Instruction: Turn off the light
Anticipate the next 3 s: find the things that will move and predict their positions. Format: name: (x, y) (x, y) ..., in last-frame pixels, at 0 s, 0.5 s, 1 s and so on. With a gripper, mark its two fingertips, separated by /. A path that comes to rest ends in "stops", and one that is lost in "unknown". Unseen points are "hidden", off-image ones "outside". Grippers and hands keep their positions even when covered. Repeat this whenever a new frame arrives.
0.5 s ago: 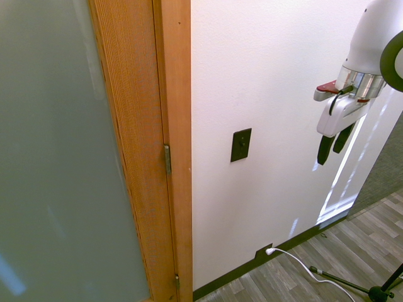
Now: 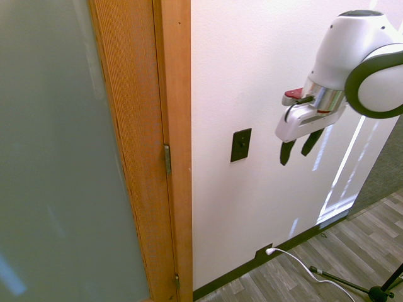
robot gripper: (283, 165)/(304, 155) (266, 159)/(285, 150) (248, 152)/(266, 145) (238, 149)/(253, 143) (240, 149)/(248, 147) (241, 151)/(244, 150) (241, 154)/(244, 153)

